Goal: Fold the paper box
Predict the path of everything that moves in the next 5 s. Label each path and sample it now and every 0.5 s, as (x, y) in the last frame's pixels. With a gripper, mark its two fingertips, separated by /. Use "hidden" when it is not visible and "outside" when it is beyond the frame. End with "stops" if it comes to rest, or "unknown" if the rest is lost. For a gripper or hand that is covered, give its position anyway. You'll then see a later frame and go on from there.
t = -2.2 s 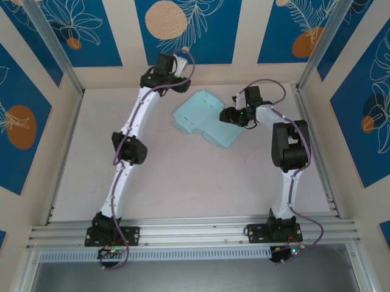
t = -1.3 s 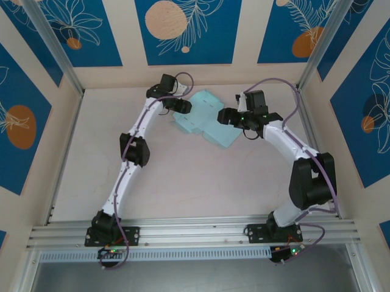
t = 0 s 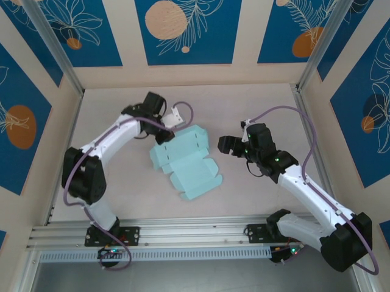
light blue paper box: (186, 161) (190, 163) (195, 165) (193, 164) (193, 164) (193, 164) (194, 164) stops
robot's left gripper: (173, 137)/(173, 137) (175, 156)/(175, 156) (181, 143)/(181, 143) (180, 142)/(180, 142) (180, 142)/(180, 142) (181, 142)/(181, 142) (182, 142)/(182, 142) (182, 139)/(183, 145) (156, 122)/(177, 136) (160, 156)/(172, 155) (167, 149)/(178, 148)
robot's right gripper: (221, 141)/(239, 143) (225, 147)/(238, 149) (221, 145)/(231, 147) (212, 144)/(220, 144) (207, 147)/(214, 146) (204, 148)/(212, 146) (202, 149)/(210, 146) (206, 146)/(208, 145) (208, 145)/(209, 145) stops

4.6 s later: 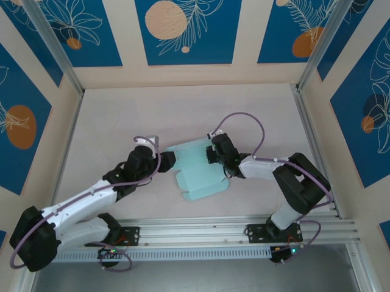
robot's left gripper: (162, 154)/(173, 154) (168, 150)/(180, 149) (175, 151)/(187, 150) (169, 152)/(185, 151) (162, 164)/(179, 161) (172, 165)/(183, 163) (178, 162)/(188, 161) (163, 151)/(175, 153) (138, 164)/(149, 161) (156, 160)/(166, 159) (174, 160)/(182, 162)

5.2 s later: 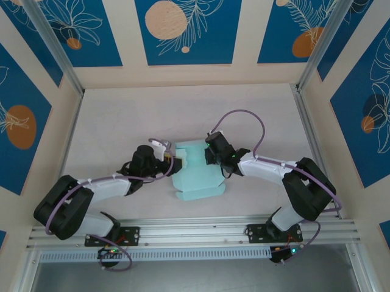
light blue paper box: (197, 169) (192, 169) (183, 169) (176, 169) (172, 169) (168, 170) (169, 170) (179, 166) (180, 164) (182, 162) (184, 160)
robot's left gripper: (176, 158)/(183, 161) (173, 155)/(178, 157) (166, 151)/(169, 151) (160, 152)/(162, 152) (151, 154)/(153, 153) (144, 159)/(145, 158) (142, 163)/(146, 161) (140, 158)/(157, 151) (125, 151)/(140, 143) (137, 159)/(145, 155) (145, 169)/(150, 167)
robot's right gripper: (211, 151)/(212, 150) (208, 154)/(210, 154) (203, 155)/(205, 155) (198, 156)/(200, 156) (190, 154)/(191, 154) (183, 154)/(185, 153) (183, 155)/(185, 155) (196, 152)/(198, 151) (191, 157)/(196, 152) (178, 145)/(185, 135) (171, 124)/(189, 109)

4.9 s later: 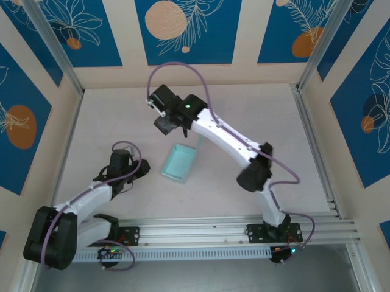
light blue paper box: (182, 161) (191, 159) (199, 157) (205, 156) (206, 155) (207, 154) (204, 152) (201, 151) (199, 149) (193, 148) (190, 148)
robot's left gripper: (142, 167)/(148, 165) (166, 178)/(171, 177) (196, 178)/(201, 179) (164, 153)/(172, 152) (177, 162)/(184, 162) (185, 159)/(191, 159) (176, 156)/(185, 156) (181, 160)/(189, 161) (183, 159)/(184, 159) (173, 159)/(177, 159) (166, 159)/(177, 160)
robot's right gripper: (164, 124)/(176, 111) (220, 126)/(246, 122) (237, 138)/(262, 141) (230, 166)/(247, 170) (220, 167)/(234, 170) (219, 170)/(231, 172) (219, 171)/(229, 173) (215, 172)/(226, 173) (215, 170)/(222, 170) (211, 165)/(212, 165) (208, 166)/(209, 166)

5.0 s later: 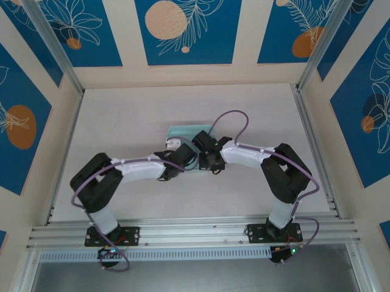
light blue paper box: (190, 148) (190, 148) (190, 148) (190, 148) (189, 148) (188, 146) (189, 143) (188, 140) (187, 140) (185, 142) (184, 143)
robot's left gripper: (166, 159)/(177, 160) (160, 145)/(174, 146) (150, 139)/(163, 144) (161, 138)/(170, 142) (167, 137)/(172, 139) (170, 137)/(171, 137) (171, 137)/(171, 137) (172, 128)/(172, 128) (172, 131)/(172, 131) (170, 134)/(171, 134) (169, 136)/(169, 136)
robot's right gripper: (208, 166)/(209, 166) (202, 162)/(211, 162) (203, 144)/(219, 141) (206, 136)/(218, 133) (203, 137)/(209, 135) (207, 138)/(210, 137) (205, 136)/(205, 136) (204, 128)/(204, 128) (203, 134)/(204, 134) (200, 139)/(201, 138) (198, 136)/(199, 136)

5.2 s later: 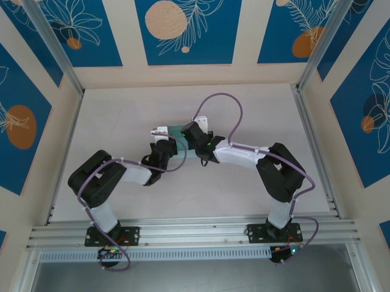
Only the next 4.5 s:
light blue paper box: (184, 142) (184, 146) (184, 150) (183, 154) (182, 157) (181, 160) (180, 163) (185, 166) (186, 165) (181, 166)
robot's left gripper: (169, 136)/(169, 136) (171, 143)/(173, 143) (168, 157)/(184, 161) (143, 160)/(161, 161) (164, 126)/(176, 127) (178, 141)/(186, 142) (179, 147)/(185, 148) (180, 151)/(187, 153) (177, 149)/(186, 150) (169, 149)/(181, 150)
robot's right gripper: (198, 135)/(199, 135) (202, 143)/(203, 143) (199, 144)/(200, 144) (199, 144)/(199, 144) (199, 145)/(199, 145) (199, 159)/(205, 157) (195, 163)/(210, 157) (202, 154)/(220, 150) (201, 162)/(214, 161) (197, 163)/(207, 162)

